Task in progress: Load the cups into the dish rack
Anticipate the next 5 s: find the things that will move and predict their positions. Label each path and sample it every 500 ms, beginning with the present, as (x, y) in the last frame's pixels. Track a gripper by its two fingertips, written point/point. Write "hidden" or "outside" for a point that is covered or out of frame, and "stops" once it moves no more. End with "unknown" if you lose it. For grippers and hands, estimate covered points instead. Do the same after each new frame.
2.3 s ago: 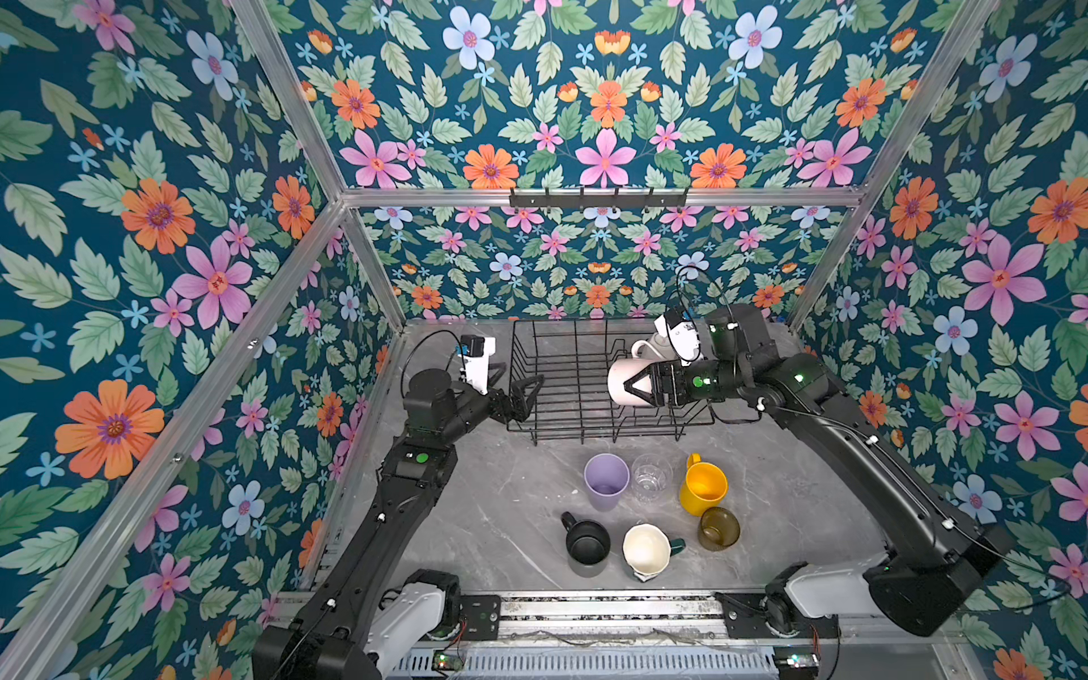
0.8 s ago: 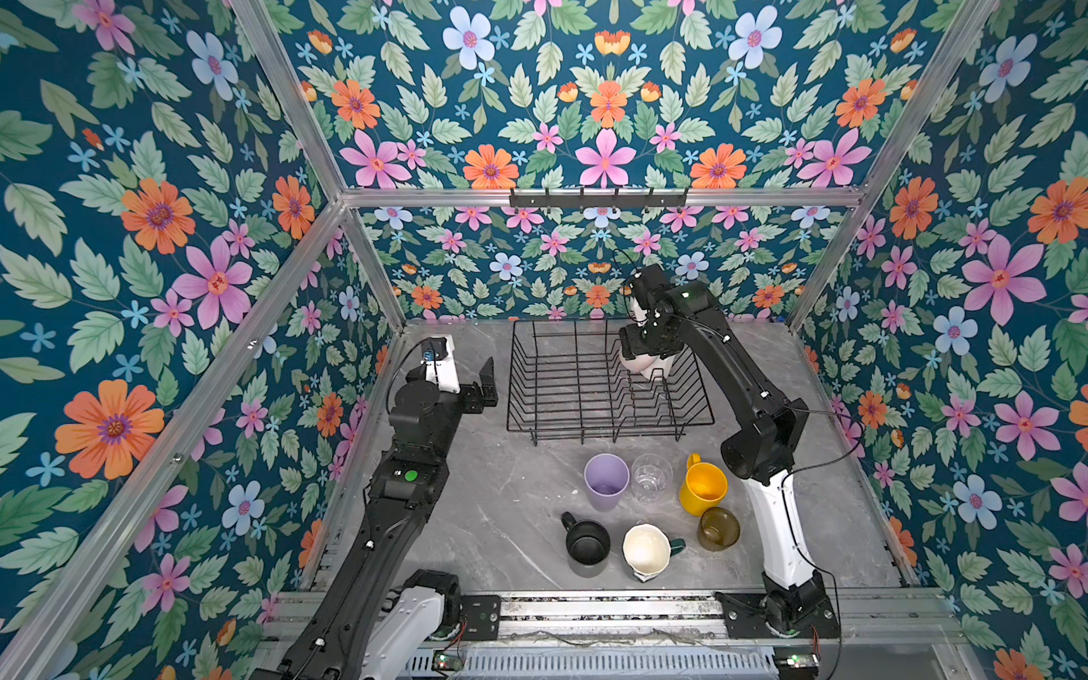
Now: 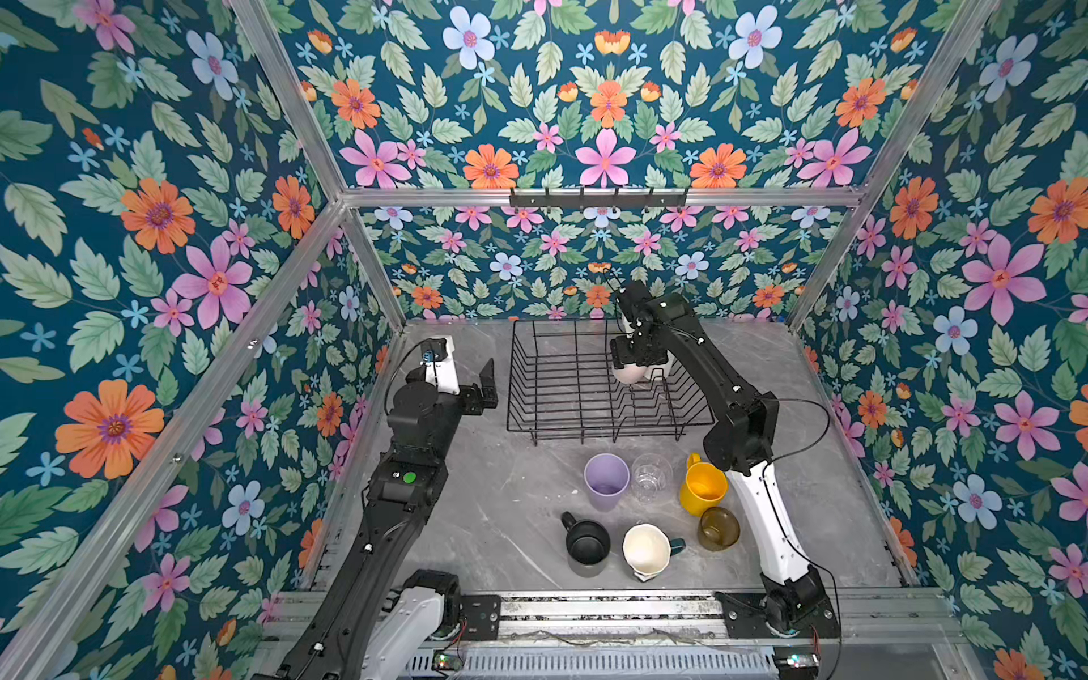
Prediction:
robot's left gripper: (443, 360)/(492, 362) (443, 361)/(493, 362) (445, 361)/(494, 363) (445, 360)/(494, 362) (445, 361)/(494, 362) (447, 361)/(495, 362) (466, 368)/(507, 371) (522, 436)/(552, 441) (539, 502)/(566, 506) (547, 536)/(573, 540) (554, 542)/(579, 547)
robot's right gripper: (619, 364)/(648, 361) (615, 373)/(644, 370) (615, 374)/(643, 371) (611, 376)/(642, 373) (613, 362)/(646, 359) (636, 385)/(671, 386) (663, 418)/(700, 421) (664, 420)/(702, 423) (670, 425)/(708, 427) stops

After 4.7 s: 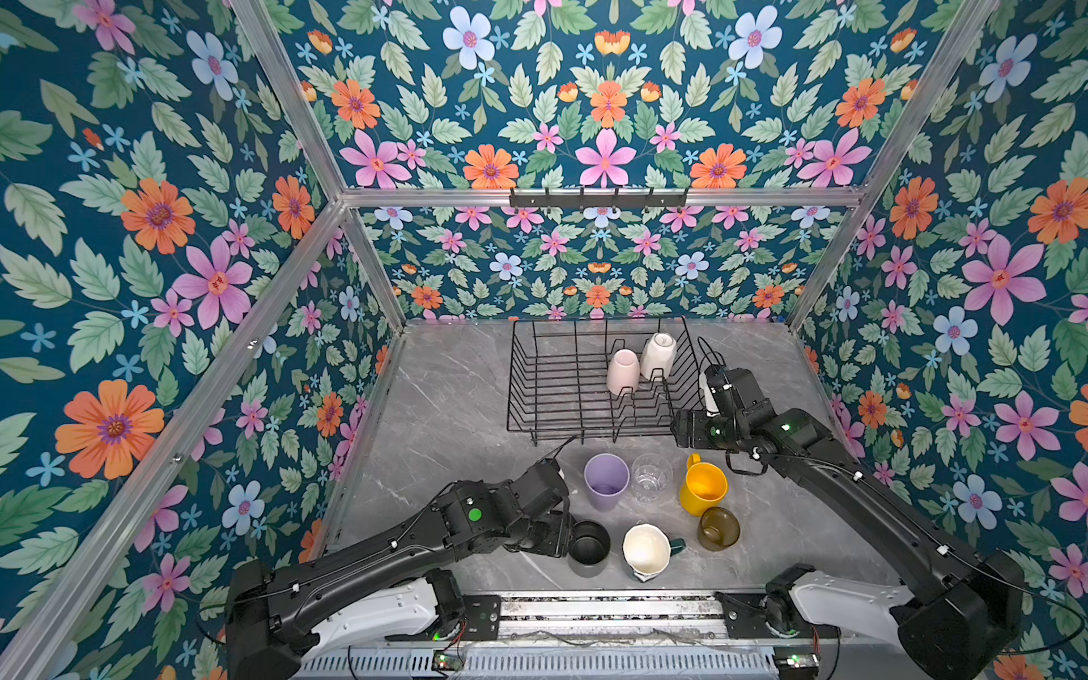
black mug: (587, 542) (587, 542) (587, 542) (587, 542) (583, 545) (570, 538) (545, 497) (555, 464) (565, 432) (579, 412) (589, 412)
robot's left gripper: (549, 537)/(575, 542) (557, 543)/(581, 547) (563, 541)/(584, 546) (566, 544)/(582, 547) (566, 546)/(572, 547) (557, 543)/(561, 544) (526, 496)/(530, 496) (516, 467)/(520, 468) (558, 434)/(561, 436) (563, 407)/(566, 409) (576, 401)/(577, 403)
robot's right gripper: (672, 428)/(710, 430) (669, 429)/(708, 431) (669, 431)/(707, 432) (669, 434)/(708, 434) (668, 435)/(706, 434) (668, 433)/(706, 433) (665, 422)/(703, 422) (656, 410)/(685, 412) (661, 400)/(677, 405) (666, 397)/(676, 396) (672, 405)/(674, 400)

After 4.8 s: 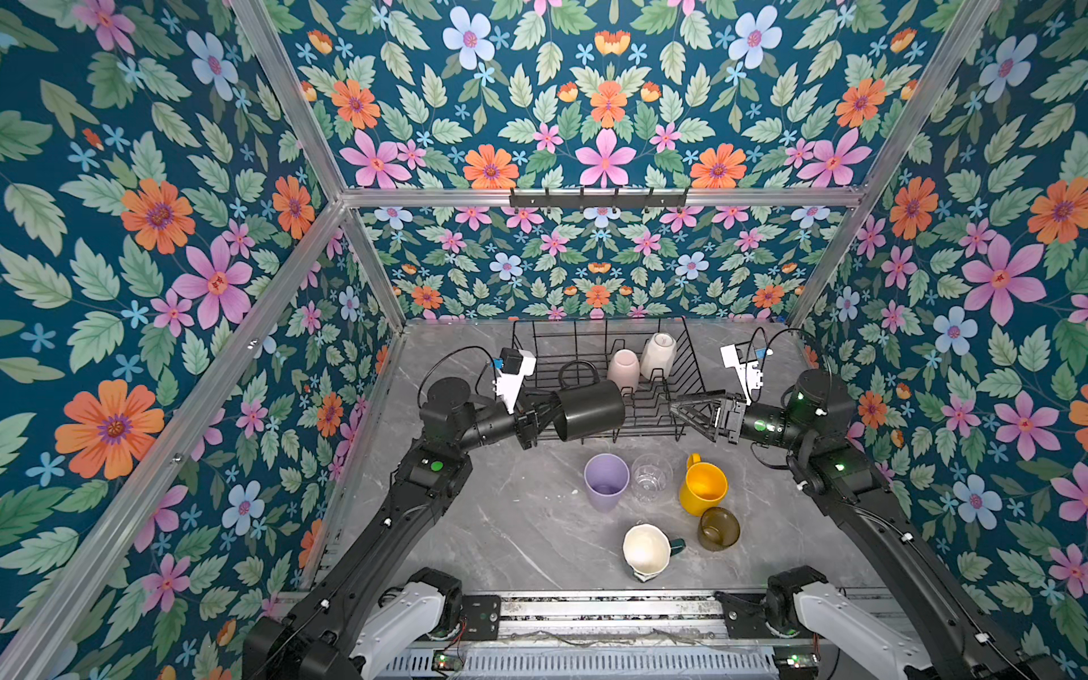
black mug: (588, 408) (589, 416) (590, 423) (591, 420) (590, 420) (590, 420) (589, 419) (589, 416) (620, 404) (665, 399) (691, 398)
robot's left gripper: (569, 397)/(571, 399) (577, 407)/(577, 409) (578, 406)/(578, 408) (579, 403)/(579, 405) (579, 403)/(579, 405) (578, 404)/(578, 406) (578, 404)/(578, 407) (578, 402)/(579, 405) (571, 383)/(577, 406) (528, 359)/(561, 383) (456, 351)/(506, 356)
robot's right gripper: (671, 405)/(677, 399) (662, 404)/(662, 398) (640, 407)/(642, 398) (628, 414)/(628, 397) (603, 422)/(604, 404) (588, 427)/(590, 410) (586, 425)/(587, 410) (589, 422)/(592, 408) (605, 406)/(618, 399) (657, 399)/(682, 398) (685, 395)/(723, 400)

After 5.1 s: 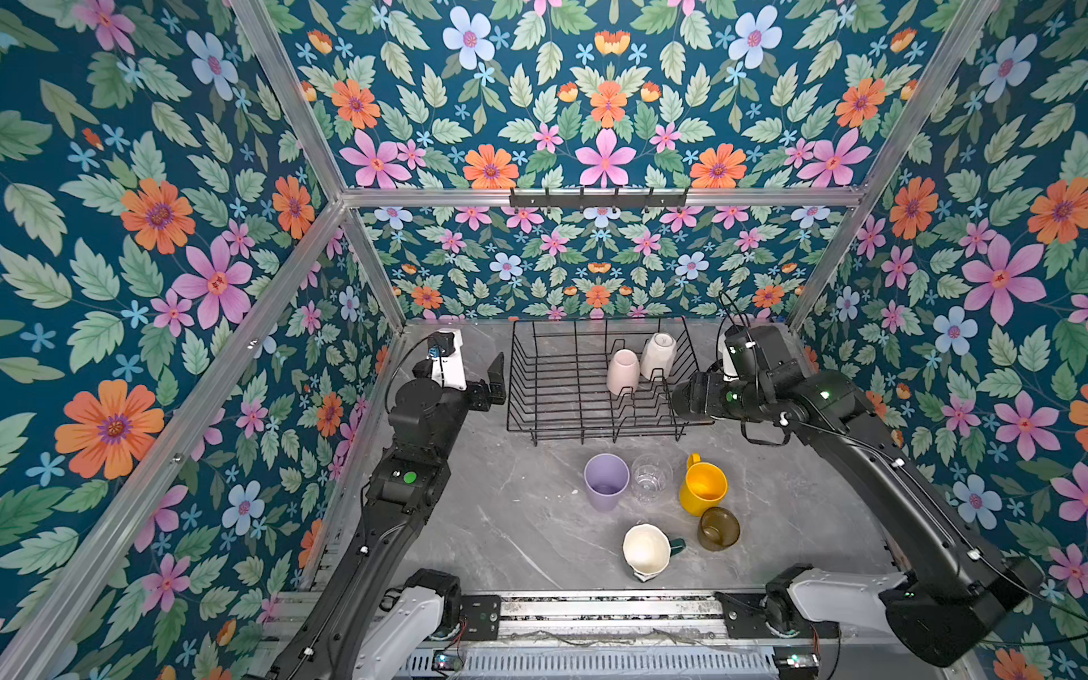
black mug: (694, 398) (685, 386) (675, 386) (669, 393) (666, 398) stops
robot's right gripper: (685, 393)/(723, 399) (675, 383)/(711, 389) (663, 384)/(698, 389) (656, 392)/(689, 396) (652, 400)/(684, 404) (652, 401)/(684, 405) (649, 398)/(684, 403) (654, 385)/(690, 390) (643, 399)/(676, 397) (624, 452)/(648, 445) (610, 467)/(629, 462)

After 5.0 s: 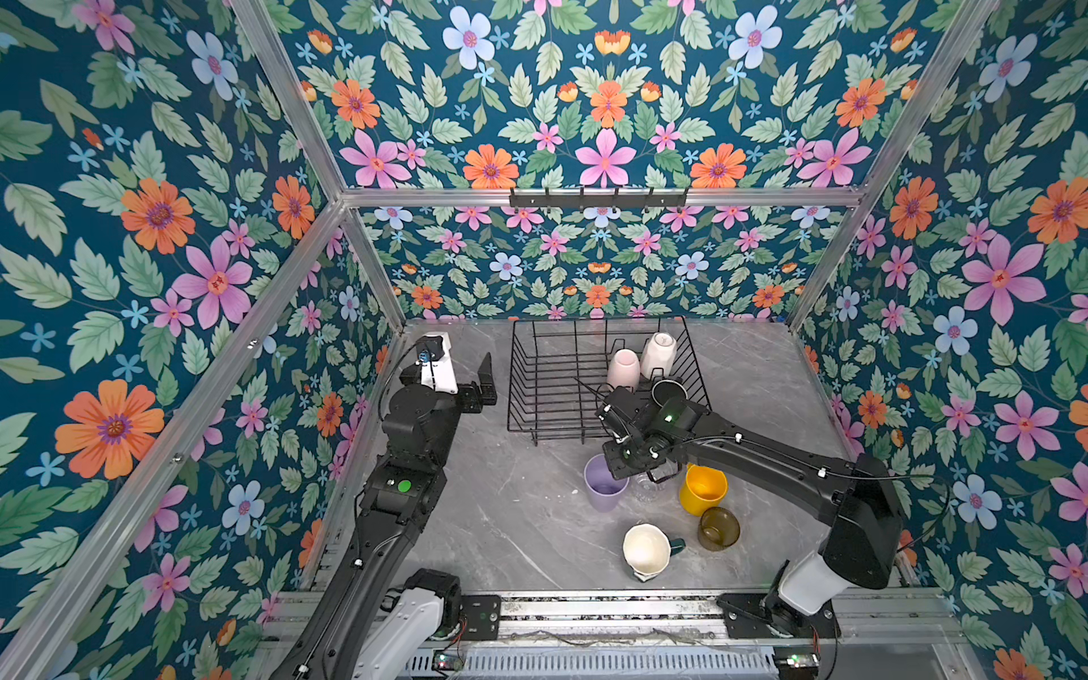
purple cup: (605, 479) (597, 478) (597, 468) (626, 419) (611, 404) (590, 400) (569, 401) (561, 403) (560, 396) (555, 368) (543, 343)
robot's left gripper: (437, 355)/(490, 356) (436, 355)/(489, 356) (439, 356)/(491, 357) (506, 353)/(544, 378) (556, 382)/(568, 421) (561, 389)/(566, 430) (562, 393)/(565, 432) (561, 395)/(564, 426) (561, 395)/(564, 423) (549, 368)/(563, 394) (527, 340)/(552, 350)
robot's right gripper: (610, 467)/(629, 462) (615, 470)/(616, 469) (615, 460)/(618, 460) (655, 418)/(657, 419) (647, 393)/(647, 393) (614, 398)/(614, 398) (591, 397)/(591, 398) (582, 399)/(582, 399) (583, 398)/(583, 400) (631, 389)/(644, 396) (673, 400)/(702, 408)

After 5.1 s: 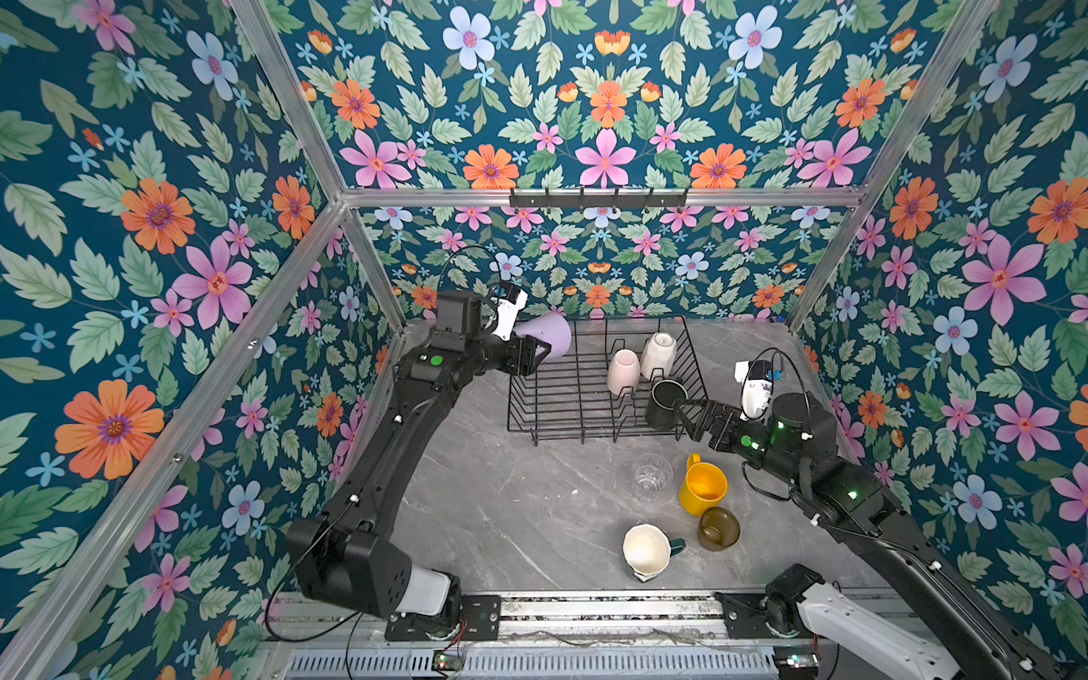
robot's left gripper: (526, 340)/(552, 349) (526, 343)/(554, 349) (527, 348)/(553, 356) (527, 356)/(551, 365) (528, 357)/(552, 366) (530, 355)/(554, 364) (532, 354)/(556, 362) (535, 356)/(560, 364) (529, 356)/(562, 367) (524, 332)/(562, 343) (497, 319)/(543, 324)
robot's right gripper: (674, 402)/(704, 410) (677, 412)/(709, 417) (676, 419)/(708, 424) (673, 422)/(706, 426) (672, 422)/(705, 426) (673, 422)/(705, 427) (672, 423)/(704, 427) (672, 423)/(704, 427) (671, 423)/(703, 428) (680, 423)/(713, 427) (675, 455)/(697, 455)

